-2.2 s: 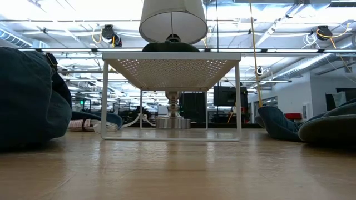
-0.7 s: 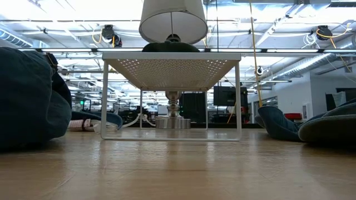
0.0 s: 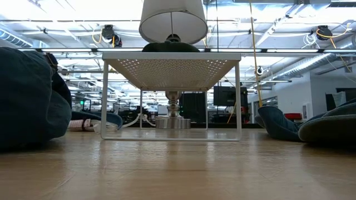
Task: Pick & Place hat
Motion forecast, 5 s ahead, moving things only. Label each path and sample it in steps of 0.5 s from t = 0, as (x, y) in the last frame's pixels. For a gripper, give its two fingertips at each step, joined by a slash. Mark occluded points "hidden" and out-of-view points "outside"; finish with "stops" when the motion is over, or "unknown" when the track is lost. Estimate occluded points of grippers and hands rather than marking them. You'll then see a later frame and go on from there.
black baseball cap: hidden hidden hidden hidden hidden (169, 4) (163, 10) (169, 16) (172, 22) (175, 24) (178, 25)

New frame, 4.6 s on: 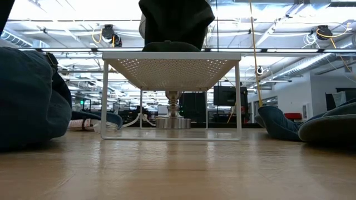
black baseball cap: (175, 24) (179, 26) (182, 27) (177, 30) (177, 33) (176, 37) stops
left gripper: outside outside (181, 14)/(182, 16) (178, 19)/(179, 21) (178, 23)/(179, 25) (172, 31)/(174, 32) (170, 26)/(173, 29) (169, 18)/(172, 23) outside outside outside

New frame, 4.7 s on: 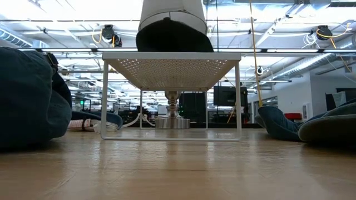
right gripper: outside outside (204, 43)/(210, 54) (203, 48)/(210, 61) (202, 52)/(210, 67) (198, 50)/(205, 66) (196, 46)/(204, 62) (200, 52)/(209, 66) (200, 52)/(208, 67) (197, 50)/(204, 66) (195, 53)/(202, 69)

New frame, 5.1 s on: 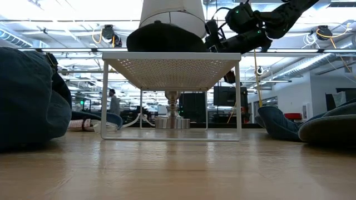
black baseball cap: (166, 39) (162, 45) (162, 45) (166, 41) (170, 37) (171, 42) (172, 47) (173, 51) stops
left gripper: outside outside outside outside outside outside outside outside (113, 18)/(116, 17) (110, 48)/(113, 48) (120, 63)/(123, 62)
right gripper: (194, 53)/(201, 69) (194, 55)/(199, 66) (192, 50)/(196, 58) (189, 40)/(191, 46) (187, 30)/(187, 34) (194, 42)/(197, 49) (201, 54)/(206, 65) (208, 59)/(214, 71) (217, 57)/(223, 69) (226, 64)/(231, 73) (226, 73)/(230, 75)

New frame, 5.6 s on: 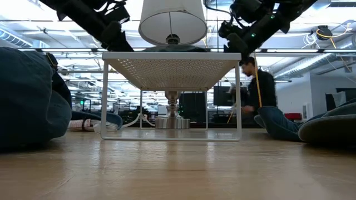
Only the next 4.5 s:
left gripper: (139, 59)/(140, 59) (145, 58)/(146, 58) (147, 58)/(149, 58) (149, 51)/(150, 49) (146, 41)/(150, 36) (145, 36)/(149, 31) (141, 17)/(142, 16) (136, 2)/(137, 2) outside outside
right gripper: (217, 64)/(220, 67) (210, 60)/(212, 62) (206, 58)/(209, 60) (215, 56)/(217, 57) (192, 37)/(194, 39) (200, 48)/(201, 53) (225, 24)/(225, 39) (252, 5)/(259, 30) (279, 7)/(308, 37) outside

